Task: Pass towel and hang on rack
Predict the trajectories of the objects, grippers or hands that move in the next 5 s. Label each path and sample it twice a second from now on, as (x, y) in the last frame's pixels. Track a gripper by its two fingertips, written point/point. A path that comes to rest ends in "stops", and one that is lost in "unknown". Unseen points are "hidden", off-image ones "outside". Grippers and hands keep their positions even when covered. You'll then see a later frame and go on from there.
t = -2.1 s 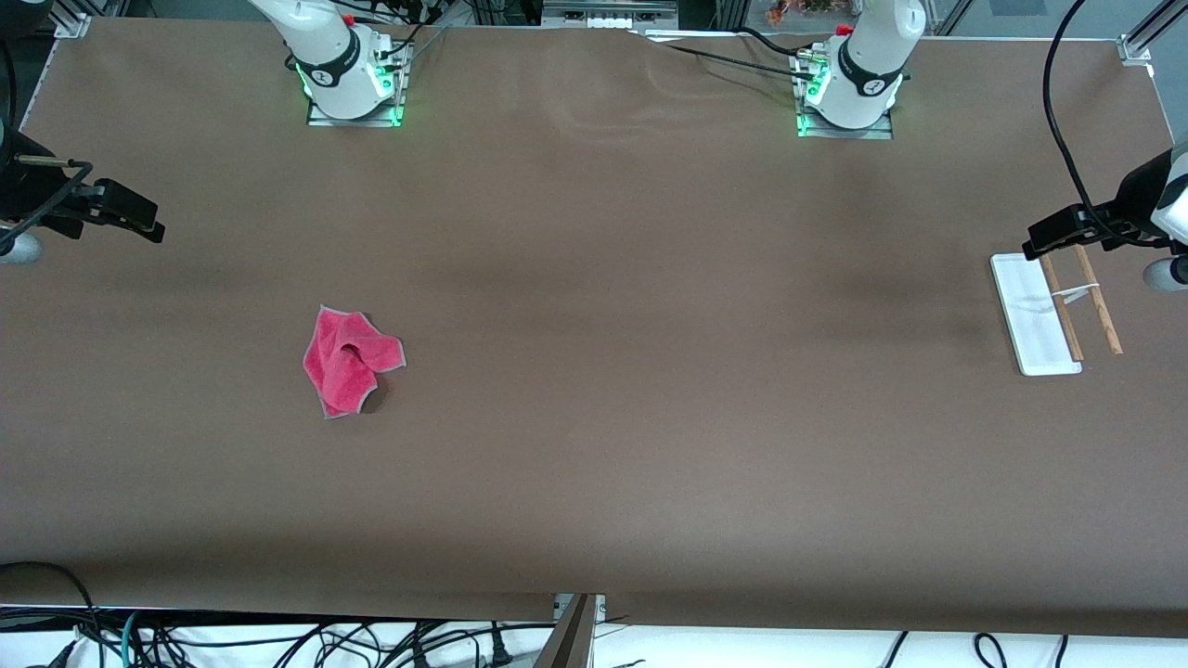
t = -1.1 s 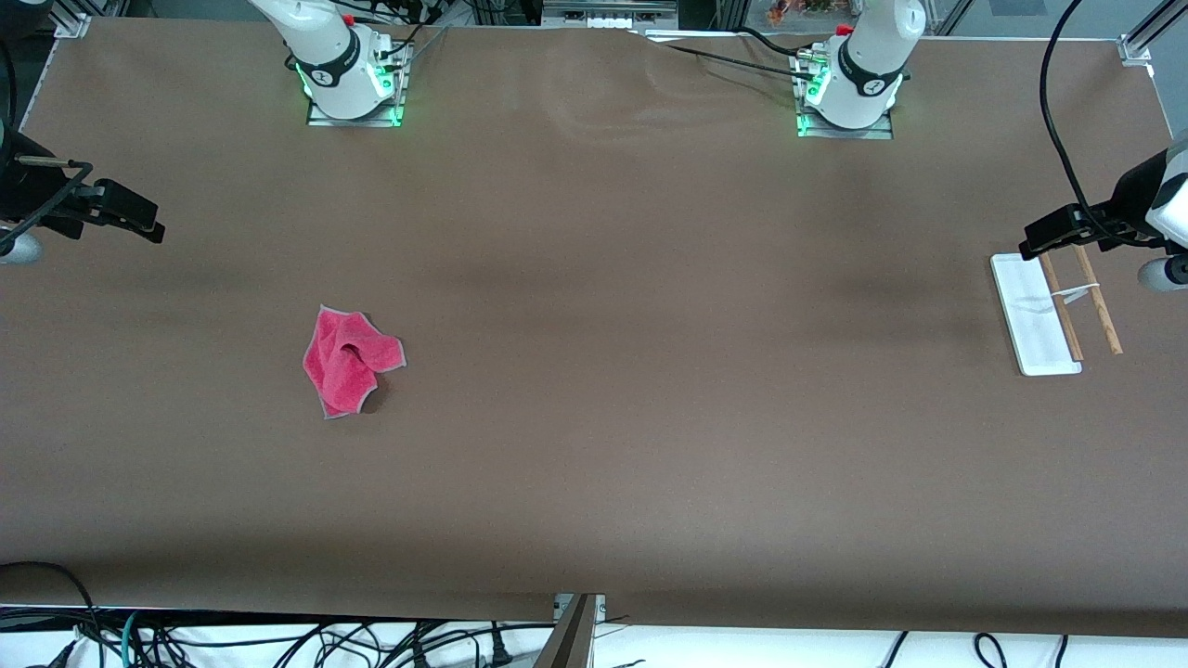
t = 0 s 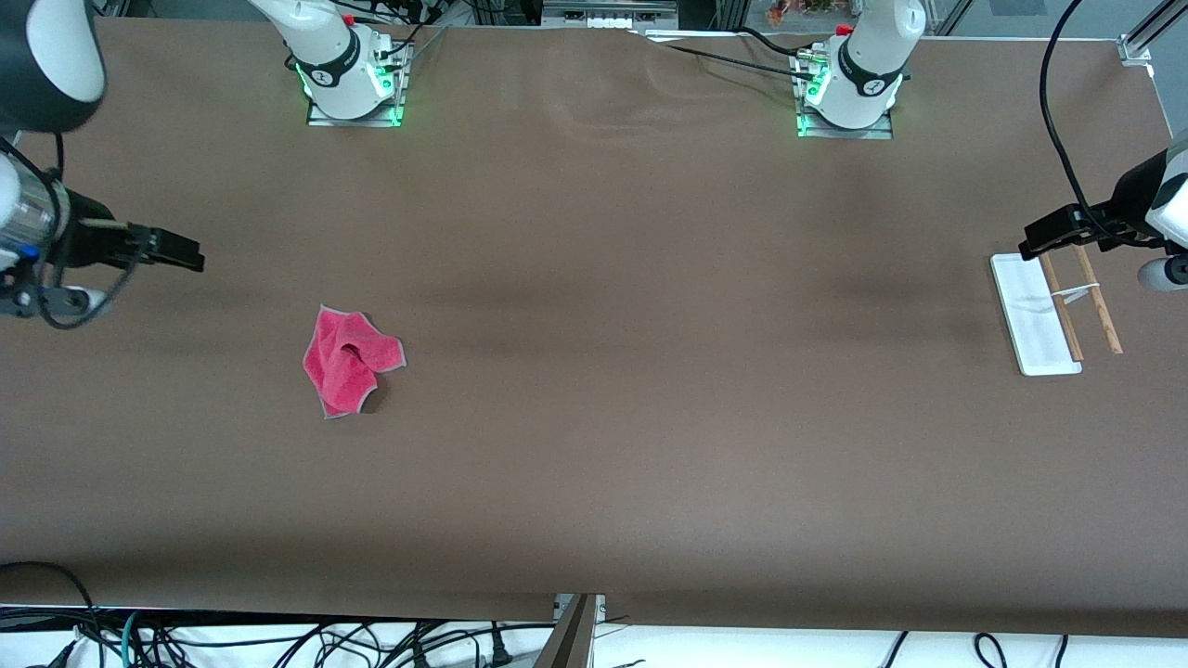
pink towel: (349, 360) (349, 360) (349, 360) (349, 360) (349, 360) (359, 368) (377, 382) (431, 378) (546, 344) (606, 320) (643, 305)
robot's left gripper: (1023, 252)/(1095, 243) (1022, 254)/(1093, 245) (1021, 255)/(1092, 246) (1025, 258)/(1096, 249) (1031, 266)/(1104, 257) (1031, 266)/(1104, 257) (1032, 266)/(1104, 257) (1032, 266)/(1104, 257) (1019, 273)/(1090, 266) (1015, 274)/(1082, 271) (986, 253)/(1047, 268)
robot's right gripper: (131, 262)/(199, 265) (213, 335)/(274, 333) (259, 371)/(313, 370) (290, 377)/(341, 374) (306, 370)/(344, 368) (327, 364)/(328, 364) (326, 383)/(327, 383) (407, 364)/(409, 364) (523, 319)/(525, 319) (603, 286)/(605, 286) (639, 267)/(640, 267)

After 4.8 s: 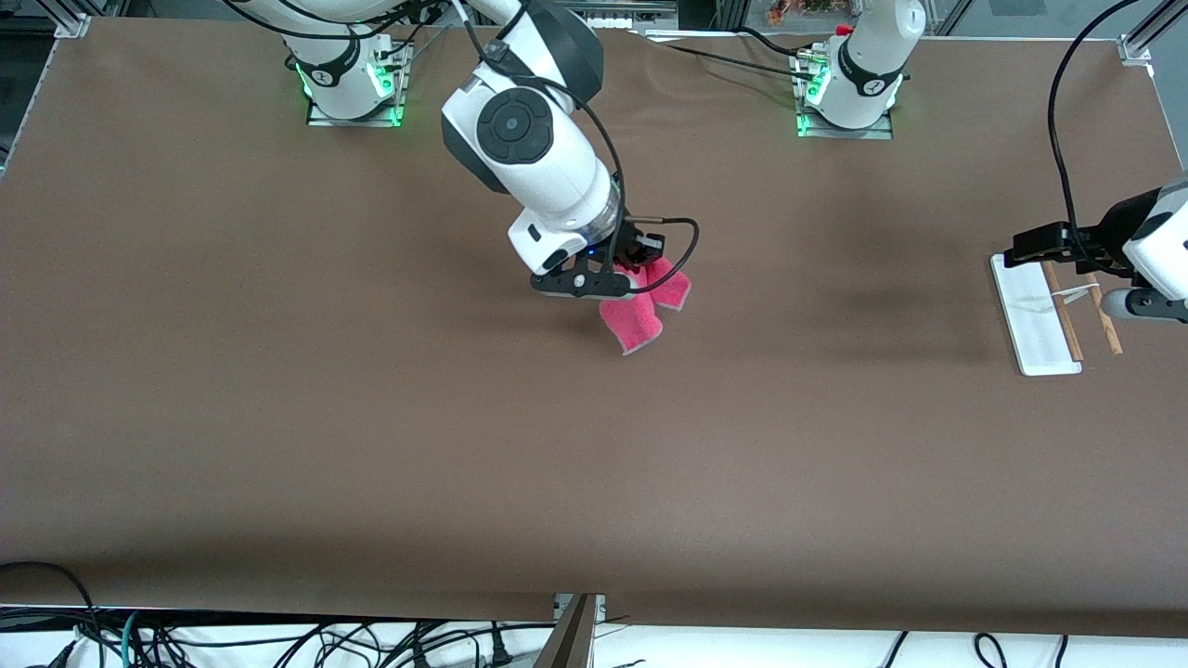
pink towel: (642, 304) (644, 305) (646, 306) (646, 306) (646, 306) (646, 306) (646, 306) (643, 308) (644, 308) (681, 316) (738, 327)
robot's left gripper: (1006, 259)/(1072, 265) (937, 254)/(983, 277) (853, 268)/(886, 306) (755, 271)/(785, 318) (697, 264)/(725, 312) (674, 258)/(703, 307) (669, 263)/(696, 311) (673, 284)/(680, 298) (688, 299)/(689, 300) (708, 304)/(709, 305) (756, 310)/(757, 311)
robot's right gripper: (634, 268)/(635, 268) (641, 269)/(642, 269) (641, 271)/(642, 271) (641, 272)/(642, 272) (641, 272)/(642, 272) (641, 272)/(642, 272) (641, 273)/(642, 273) (640, 273)/(641, 274) (640, 274)/(641, 274) (630, 273)/(651, 275) (588, 286)/(647, 289)

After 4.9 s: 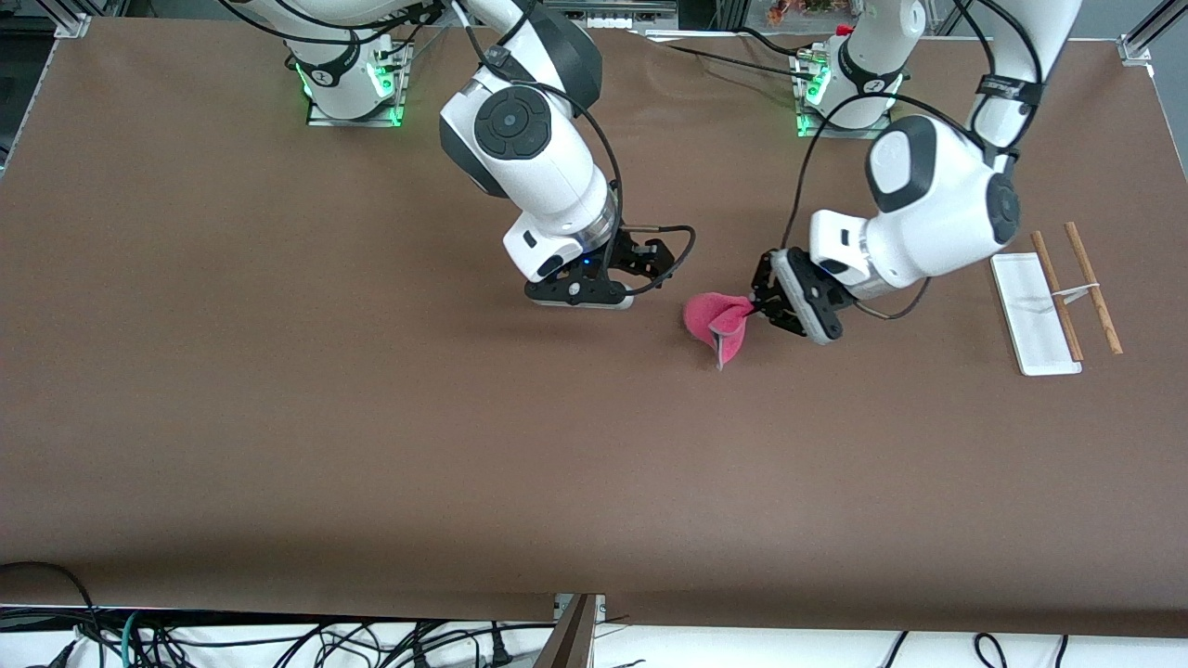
pink towel: (718, 325) (810, 336) (912, 301) (989, 304) (1044, 295) (1062, 287) (1065, 288) (1064, 290) (1054, 291) stops
robot's left gripper: (740, 310)/(741, 311) (841, 309)/(842, 310) (958, 284)/(959, 285) (1050, 284)/(1050, 285) (1122, 271)/(1122, 272) (1148, 258)/(1149, 260) (1167, 255)/(1168, 256) (1165, 252)/(1175, 277) outside outside (1181, 282)/outside
robot's right gripper: (600, 280)/(655, 283) (513, 326)/(574, 321) (363, 371)/(424, 361) (210, 367)/(276, 360) (122, 324)/(196, 319) (92, 266)/(170, 264) (33, 243)/(115, 247) (46, 240)/(127, 240) (48, 247)/(129, 247) stops

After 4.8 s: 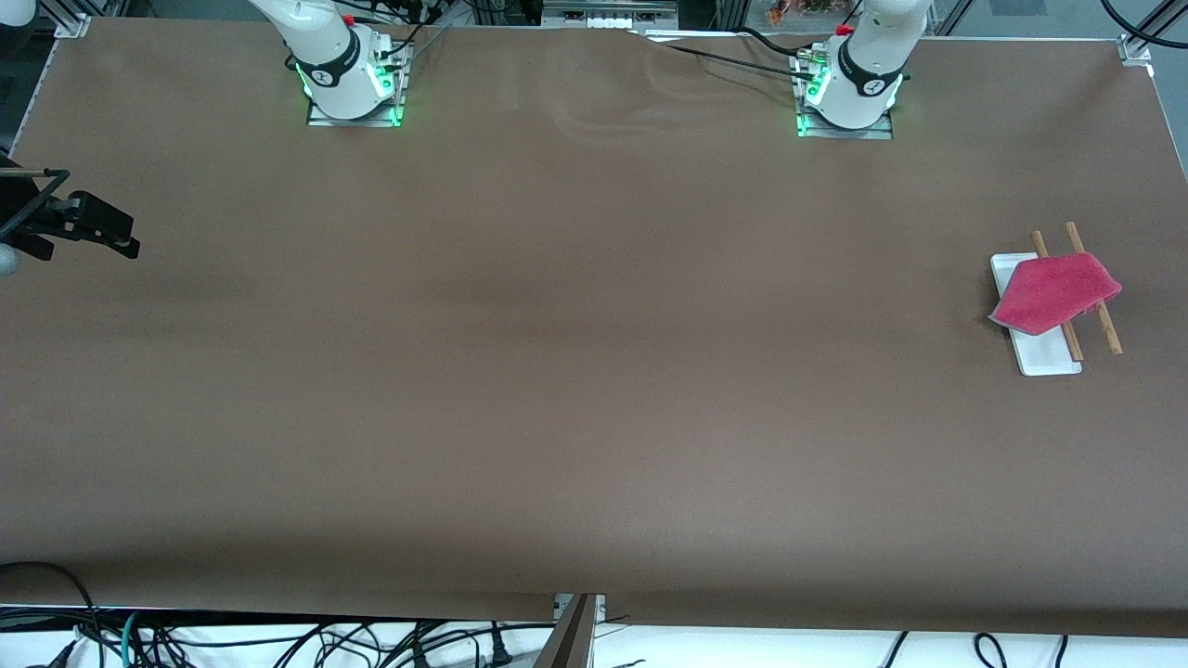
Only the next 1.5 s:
robot's left gripper: outside (1122, 287)/(1180, 310) (1071, 285)/(1132, 302) (1042, 256)/(1111, 263)

